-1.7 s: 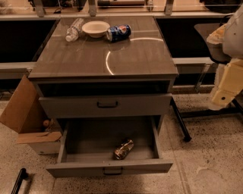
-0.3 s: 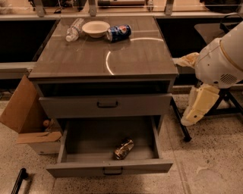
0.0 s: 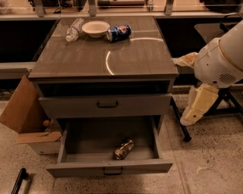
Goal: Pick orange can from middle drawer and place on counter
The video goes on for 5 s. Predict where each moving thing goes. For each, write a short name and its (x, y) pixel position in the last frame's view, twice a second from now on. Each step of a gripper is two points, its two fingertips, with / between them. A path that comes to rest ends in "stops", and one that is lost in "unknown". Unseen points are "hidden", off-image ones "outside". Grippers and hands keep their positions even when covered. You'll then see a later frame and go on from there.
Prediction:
robot gripper with yellow fingers: (174, 61)/(184, 123) (159, 81)/(175, 135) (147, 99)/(164, 148) (138, 111)/(155, 157) (134, 114)/(153, 158) (126, 122)/(150, 161) (120, 128)/(145, 165) (120, 130)/(147, 163) (120, 131)/(150, 160) (120, 132)/(151, 159) (121, 131)/(151, 156)

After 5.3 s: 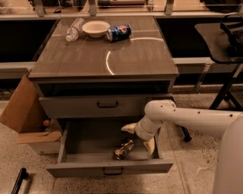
orange can: (124, 149) (124, 149) (124, 149) (124, 149) (124, 149) (125, 151) (125, 153) (125, 153) (128, 153) (134, 149) (142, 142)
robot gripper with yellow fingers: (121, 130)/(151, 155) (121, 130)/(150, 155) (118, 132)/(147, 155) (116, 133)/(144, 156) (115, 135)/(142, 158) (118, 140)/(138, 157) (121, 145)/(134, 156) (122, 146)/(132, 155) (125, 146)/(136, 155) (132, 141)/(143, 152) (141, 134)/(150, 148)

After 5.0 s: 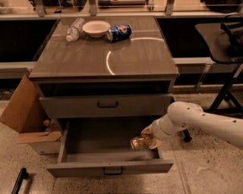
orange can: (142, 142) (145, 141) (153, 135) (160, 130) (160, 128) (165, 112) (170, 96) (172, 90) (170, 75) (164, 60) (151, 54)
robot gripper with yellow fingers: (141, 134)/(150, 148) (144, 133)/(153, 147) (152, 127)/(162, 143) (159, 121)/(170, 138) (159, 120)/(170, 137) (164, 103)/(174, 122) (169, 86)/(179, 106) (170, 80)/(181, 101) (169, 65)/(179, 85) (164, 50)/(172, 70) (153, 44)/(159, 64)

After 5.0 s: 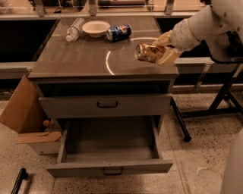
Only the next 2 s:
orange can: (151, 54) (146, 52) (141, 53) (137, 55) (133, 58)
robot gripper with yellow fingers: (153, 44)/(159, 64) (148, 43)/(153, 62) (146, 40)/(152, 64) (146, 35)/(154, 67) (147, 30)/(156, 70)

